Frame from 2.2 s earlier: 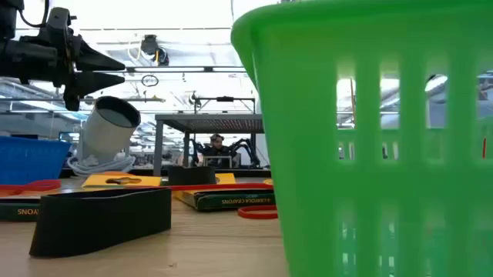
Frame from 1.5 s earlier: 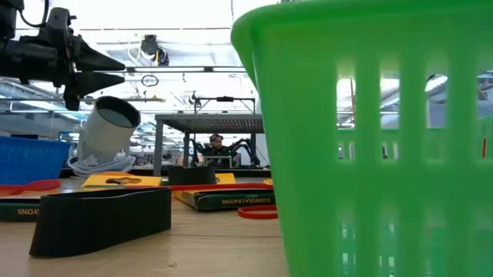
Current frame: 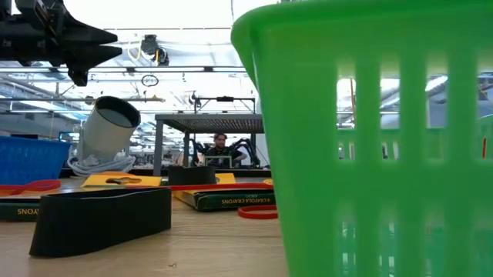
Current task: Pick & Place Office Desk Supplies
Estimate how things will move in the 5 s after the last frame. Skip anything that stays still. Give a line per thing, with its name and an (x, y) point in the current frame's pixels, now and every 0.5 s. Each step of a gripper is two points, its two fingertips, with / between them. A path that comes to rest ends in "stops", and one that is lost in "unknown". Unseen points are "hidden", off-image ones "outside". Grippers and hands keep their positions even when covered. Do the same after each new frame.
orange-red desk item: hidden hidden hidden hidden hidden hidden hidden hidden (372, 131) (435, 119) (485, 109)
robot's right gripper: (352, 37)/(341, 44) (372, 84)/(355, 92) (351, 132)/(341, 134) (359, 157)/(351, 158) (359, 175)/(352, 176) (359, 189)/(352, 188) (351, 187)/(349, 187) (344, 167)/(344, 167) (349, 82)/(349, 83) outside outside

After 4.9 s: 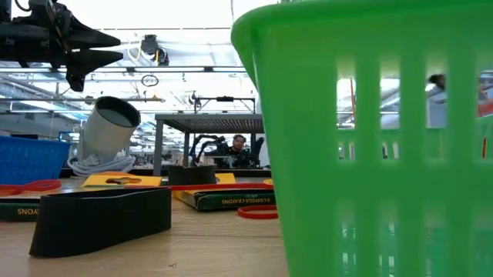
robot's right gripper: outside outside (481, 36)/(455, 61) (377, 29)/(362, 41) (332, 41)/(321, 48) (285, 81)/(281, 83) (281, 133)/(278, 133) (286, 170)/(283, 169) (283, 177)/(282, 175) (282, 176)/(281, 176) (282, 190)/(281, 189)

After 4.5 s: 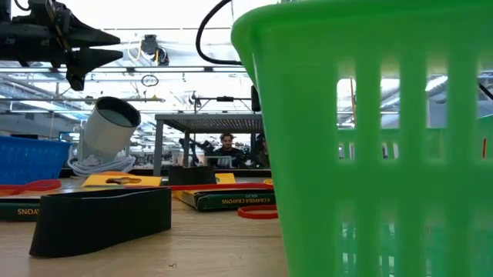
robot's left gripper: (123, 52)/(120, 39) (123, 49)/(120, 35) (123, 49)/(120, 35) (123, 48)/(120, 35) (123, 48)/(119, 34) (123, 48)/(119, 34) (123, 48)/(119, 33) (123, 48)/(119, 34) (123, 48)/(119, 34) (122, 44)/(116, 29) (117, 35)/(107, 19)
robot's right gripper: (282, 176)/(281, 176) (282, 190)/(281, 189) (295, 207)/(294, 207) (275, 168)/(275, 168) (294, 93)/(294, 93) (396, 80)/(396, 80) (469, 115)/(469, 115) outside outside (428, 25)/(412, 43) outside

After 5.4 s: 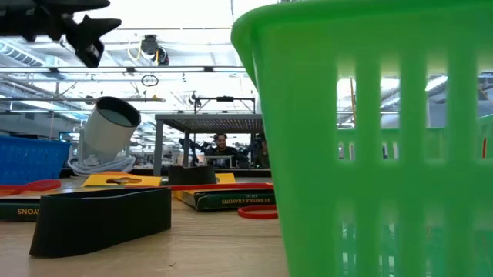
robot's left gripper: (124, 19)/outside (167, 37)/(162, 19) (177, 41)/(173, 22) (202, 69)/(201, 50) (205, 92)/(199, 76) (196, 126)/(190, 119) (192, 170)/(185, 169) (201, 169)/(197, 166) (204, 167)/(199, 164) (205, 177)/(202, 174) (201, 182)/(200, 182)
robot's right gripper: outside (311, 29)/(315, 29) (331, 23)/(336, 24) outside/(363, 1) (373, 25)/(363, 32) (405, 14)/(389, 21) (400, 16)/(386, 23) (400, 16)/(385, 22) (400, 15)/(385, 22) (400, 15)/(385, 21) (400, 11)/(385, 18)

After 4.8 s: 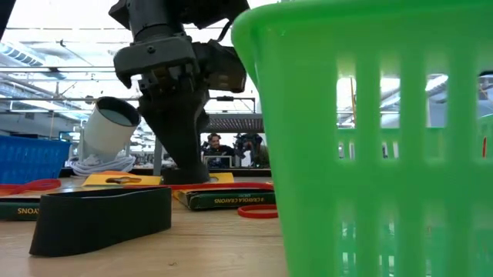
short black rubber band loop: (186, 177) (194, 153) (193, 88) (175, 33) (136, 56) (83, 91) (30, 126) hidden hidden hidden hidden
robot's left gripper: (202, 182)/(199, 181) (199, 180)/(198, 180) (220, 71)/(220, 71) (180, 35)/(180, 34) (149, 61)/(149, 61) (94, 96)/(94, 96) (31, 137)/(31, 137) (24, 141)/(22, 137) (27, 143)/(23, 133) (58, 98)/(51, 75) (101, 99)/(90, 86)
robot's right gripper: (400, 12)/(385, 19) (400, 11)/(385, 18) (399, 11)/(385, 18) (365, 21)/(359, 27) (363, 14)/(358, 19) stops

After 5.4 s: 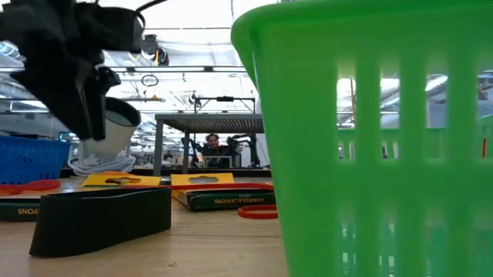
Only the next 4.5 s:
yellow Crayola crayon box with dark tab: (128, 183) (128, 183) (128, 183) (128, 181) (131, 171) (157, 147) (201, 118) (212, 119) (199, 133) (189, 138)
robot's left gripper: (105, 145)/(91, 146) (104, 177)/(91, 186) (100, 182)/(88, 194) (105, 181)/(97, 191) (104, 184)/(103, 184) (158, 123)/(158, 123) (192, 91)/(192, 91) (205, 90)/(205, 90) (196, 105)/(196, 104) (194, 120)/(194, 120)

